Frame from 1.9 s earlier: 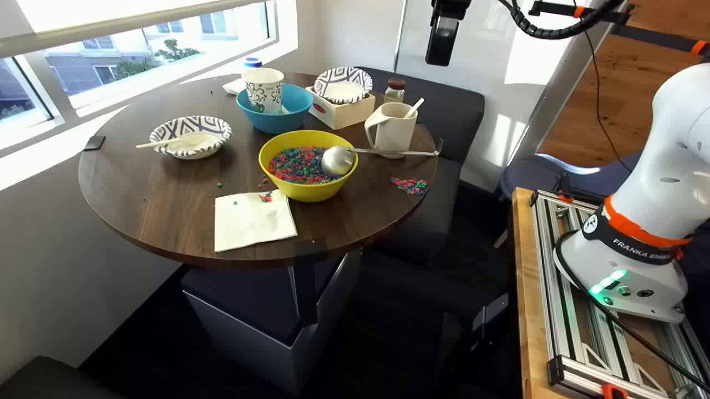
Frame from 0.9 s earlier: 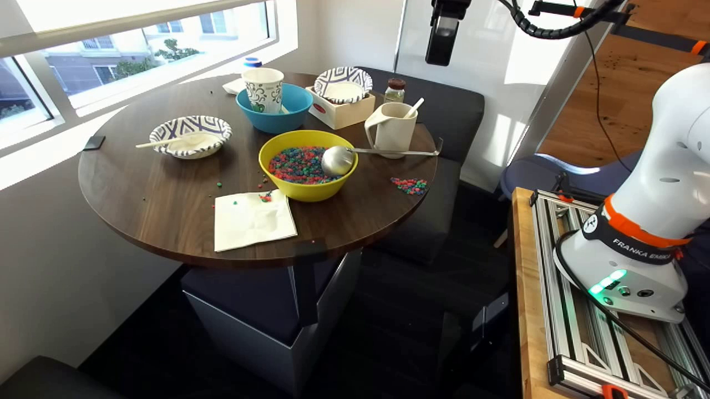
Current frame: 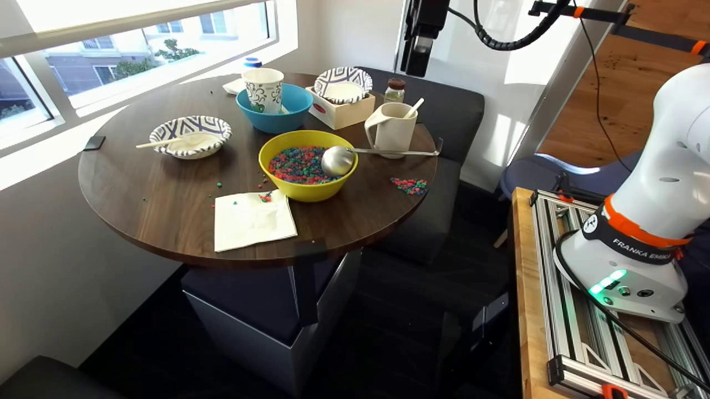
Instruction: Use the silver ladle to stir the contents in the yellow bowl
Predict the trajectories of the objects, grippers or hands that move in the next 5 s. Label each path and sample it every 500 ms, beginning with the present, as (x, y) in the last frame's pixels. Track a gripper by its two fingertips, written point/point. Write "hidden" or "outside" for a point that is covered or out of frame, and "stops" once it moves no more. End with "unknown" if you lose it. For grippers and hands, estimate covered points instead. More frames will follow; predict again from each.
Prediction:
gripper: (408, 73)/(415, 77) (405, 90)/(415, 99) (409, 88)/(420, 99) (422, 98)/(452, 108) (427, 111)/(458, 120) (427, 111)/(458, 120) (428, 114)/(459, 123) (415, 124)/(447, 138) (398, 133)/(427, 155) (390, 125)/(416, 150) (385, 133)/(410, 159)

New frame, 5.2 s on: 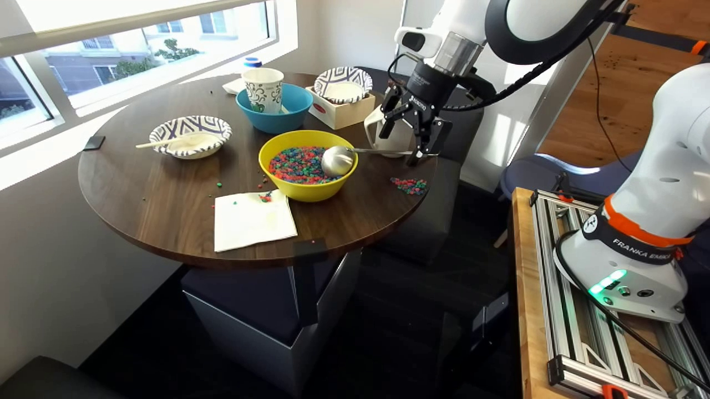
silver ladle: (368, 155) (368, 155) (368, 155) (366, 151) (363, 141) (365, 127) (362, 107) (353, 107) (334, 108) (330, 114) (326, 120)
gripper: (383, 140)/(410, 165) (376, 149)/(401, 176) (374, 151)/(393, 173) (378, 165)/(384, 173) (372, 155)/(375, 158) (373, 137)/(376, 139) (372, 105)/(375, 108) (370, 107)/(374, 110) (339, 94)/(343, 96) (325, 93)/(329, 96) (336, 105)/(340, 107)

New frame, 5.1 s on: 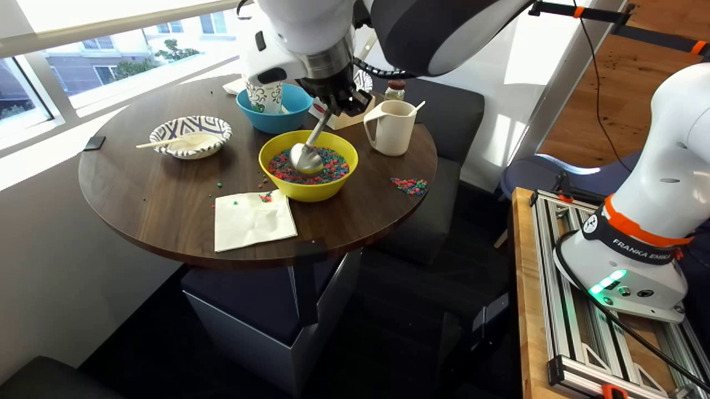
silver ladle: (325, 121) (321, 123) (317, 126) (317, 120) (314, 112) (309, 106) (315, 124) (322, 123) (328, 124) (328, 131) (325, 136)
gripper: (335, 108)/(339, 110) (319, 105)/(323, 108) (329, 117)/(332, 119) (336, 95)/(340, 97) (330, 95)/(334, 97) (321, 87)/(325, 89) (330, 108)/(334, 110) (335, 102)/(339, 104) (340, 92)/(343, 92) (337, 99)/(340, 100) (339, 109)/(343, 109)

